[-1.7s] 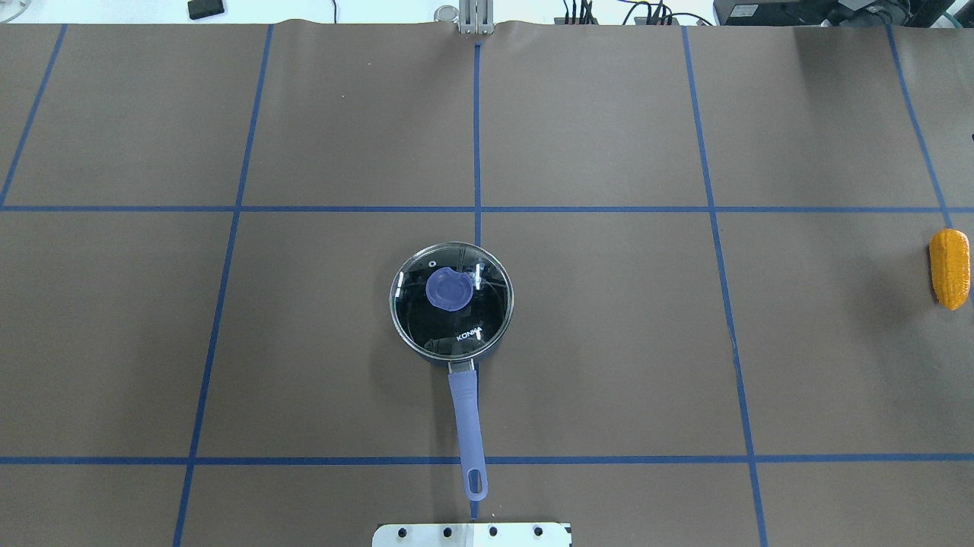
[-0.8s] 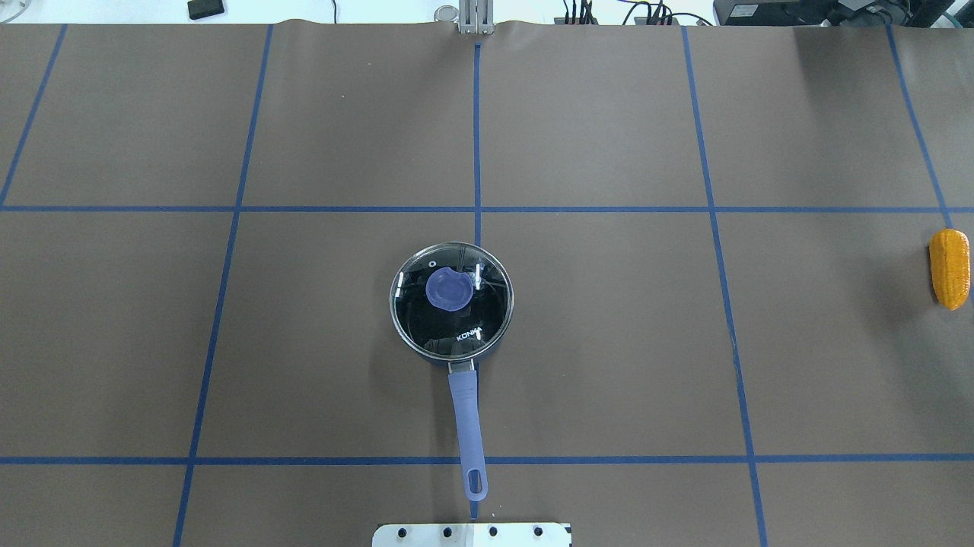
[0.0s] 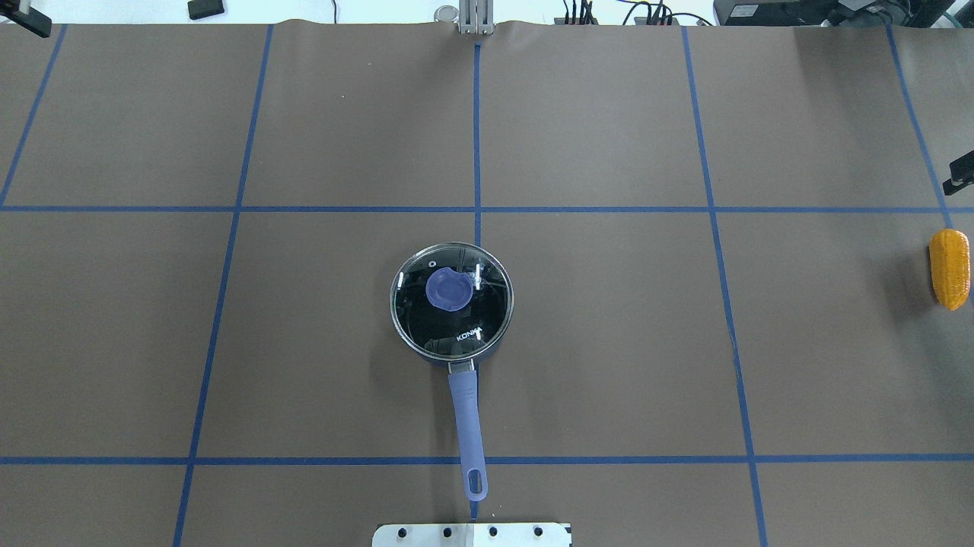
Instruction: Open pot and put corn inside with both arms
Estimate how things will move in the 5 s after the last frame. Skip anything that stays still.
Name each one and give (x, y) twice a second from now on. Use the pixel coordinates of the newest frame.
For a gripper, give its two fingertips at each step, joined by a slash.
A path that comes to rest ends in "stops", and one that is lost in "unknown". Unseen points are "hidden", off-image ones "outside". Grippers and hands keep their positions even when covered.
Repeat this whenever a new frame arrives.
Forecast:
yellow corn cob: (950, 269) (950, 269) (950, 269) (950, 269) (950, 269) (949, 269) (949, 270) (948, 270) (941, 228) (932, 173) (921, 148)
robot's left gripper: outside/(45, 31) (71, 65)/(135, 52) (102, 68)/(167, 54) (116, 70)/(181, 55) (118, 70)/(183, 55) (117, 71)/(183, 55) (117, 71)/(183, 55) (118, 71)/(184, 55) (165, 90)/(231, 73) (269, 151)/(336, 140) (345, 231)/(410, 231)
robot's right gripper: (946, 191)/outside (926, 212)/outside (938, 245)/outside (936, 255)/outside (925, 255)/outside (923, 257)/(972, 260) (925, 261)/(965, 262) (926, 260)/(951, 261) (918, 219)/(943, 221) (913, 160)/(940, 163) (902, 133)/(929, 136)

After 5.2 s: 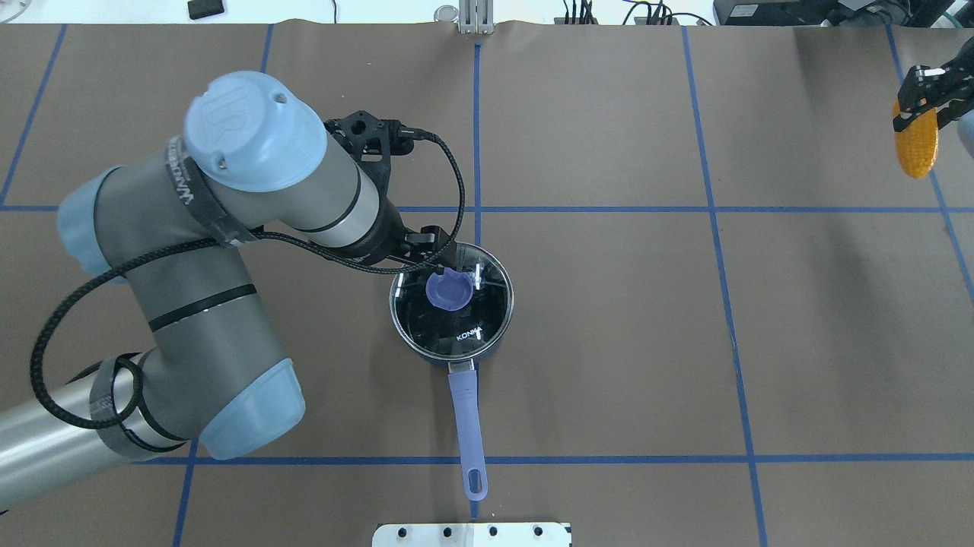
glass lid with blue knob: (450, 301) (450, 301) (450, 301) (450, 301) (450, 301) (448, 300) (437, 294) (425, 287) (378, 277) (293, 271) (217, 272)
yellow corn cob: (915, 138) (913, 137) (912, 137) (912, 137) (912, 137) (909, 135) (896, 127) (883, 120) (833, 115) (745, 131) (659, 165)
robot's left gripper: (371, 259)/(437, 263) (400, 272)/(465, 281) (414, 279)/(476, 289) (417, 282)/(479, 293) (420, 283)/(480, 293) (427, 284)/(477, 293) (431, 285)/(475, 292) (423, 274)/(468, 283) (354, 259)/(397, 271) (268, 252)/(308, 268) (188, 254)/(225, 271)
robot's right gripper: (896, 128)/(924, 131) (894, 126)/(921, 130) (892, 126)/(919, 129) (893, 127)/(919, 130) (893, 127)/(919, 130) (893, 126)/(919, 129) (893, 126)/(920, 129) (884, 116)/(911, 120) (814, 100)/(841, 108) (728, 118)/(754, 128) (643, 149)/(669, 160)

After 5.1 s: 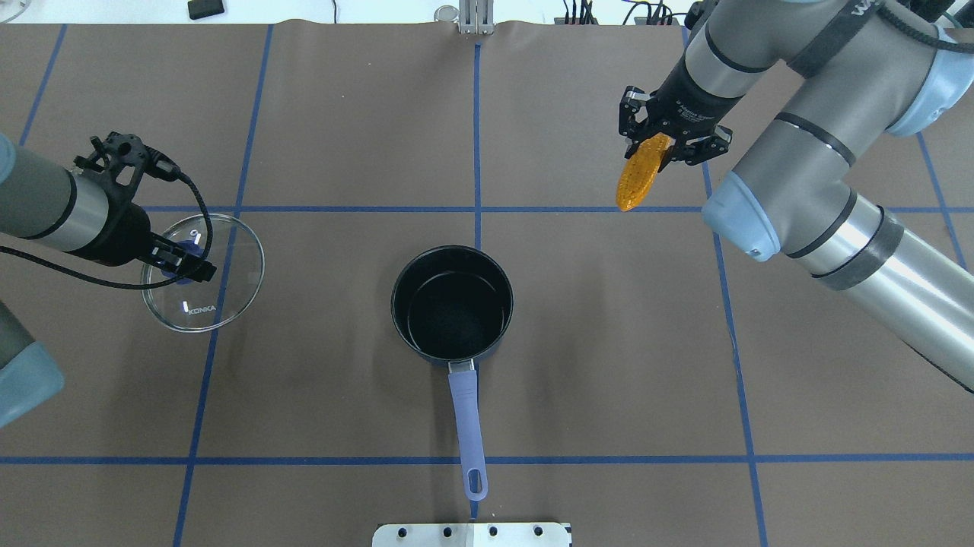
glass lid with blue knob: (202, 272) (174, 278) (145, 278) (131, 279) (120, 280) stops
yellow corn cob: (642, 172) (591, 197) (569, 213) (544, 240) (514, 273) (490, 308) (474, 332) (464, 334) (456, 327) stops
robot's left gripper: (176, 255)/(212, 272) (145, 262)/(177, 280) (115, 262)/(146, 279) (103, 262)/(133, 280) (91, 265)/(121, 283) stops
robot's right gripper: (629, 156)/(655, 167) (578, 180)/(604, 192) (560, 192)/(586, 204) (536, 220)/(562, 230) (506, 253)/(532, 264) (485, 282)/(511, 293) (469, 312)/(495, 322) (459, 306)/(488, 318) (455, 281)/(490, 296) (445, 261)/(503, 287) (445, 259)/(503, 285)

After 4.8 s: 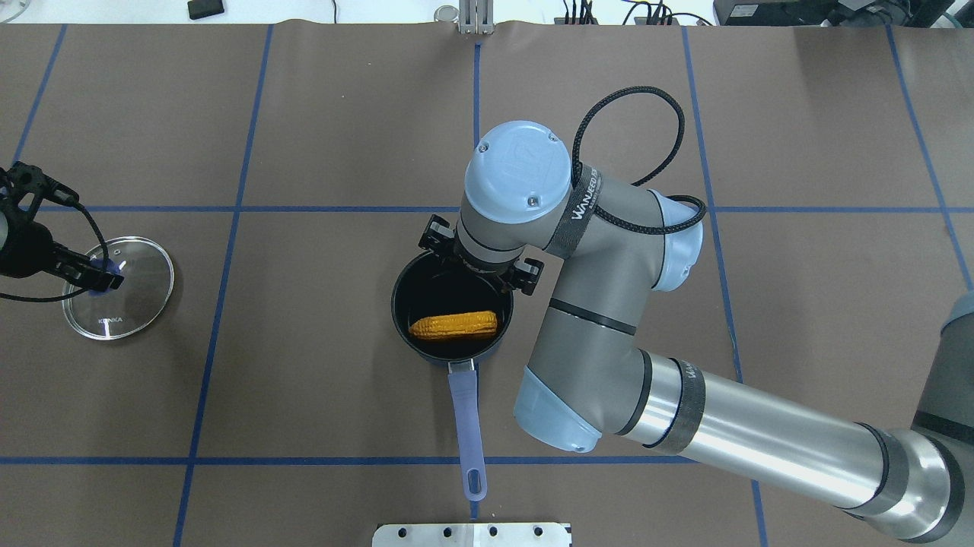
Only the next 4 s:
robot's left gripper: (85, 263)/(118, 282) (86, 262)/(119, 281) (55, 227)/(97, 246) outside/(23, 192) outside outside outside outside outside
robot's right gripper: (445, 259)/(503, 285) (445, 256)/(504, 282) (482, 199)/(543, 225) (636, 119)/(697, 135) (800, 110)/(860, 113) (930, 117)/outside outside outside outside

